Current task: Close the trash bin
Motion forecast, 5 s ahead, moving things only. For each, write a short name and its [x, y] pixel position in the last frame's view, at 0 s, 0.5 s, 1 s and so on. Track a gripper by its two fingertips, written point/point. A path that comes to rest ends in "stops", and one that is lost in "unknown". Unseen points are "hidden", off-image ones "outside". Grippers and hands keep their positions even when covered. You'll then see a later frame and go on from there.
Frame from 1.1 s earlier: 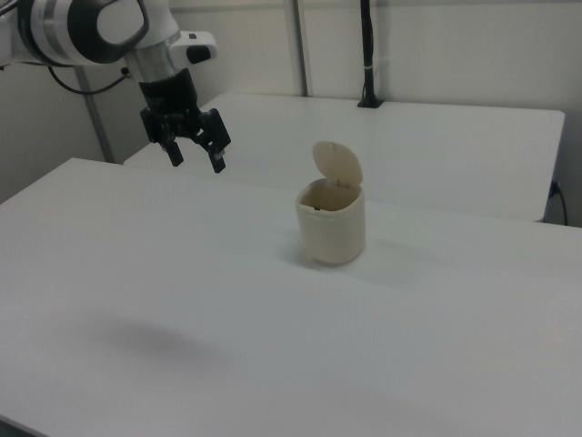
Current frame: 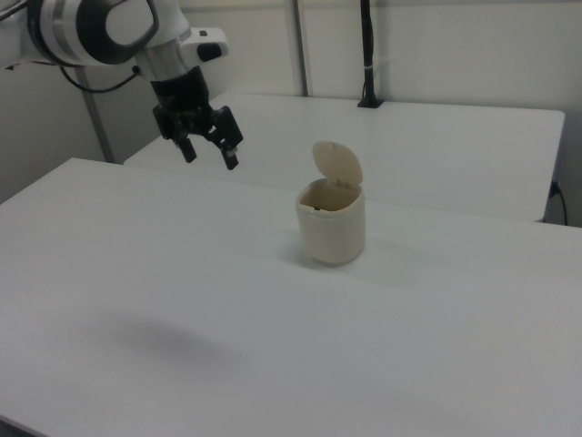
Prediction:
cream trash bin lid: [337, 164] [337, 164] [337, 164] [337, 164] [336, 167] [331, 174] [329, 186] [329, 196] stops
gripper: [234, 166]/[196, 160] [304, 136]/[269, 127] [337, 105]/[311, 89] [346, 114]/[344, 112] [339, 134]/[339, 134] [331, 154]/[331, 154] [323, 191]/[322, 191] [321, 197]/[321, 197] [303, 173]/[303, 172] [236, 166]/[225, 158] [223, 168]/[187, 158]

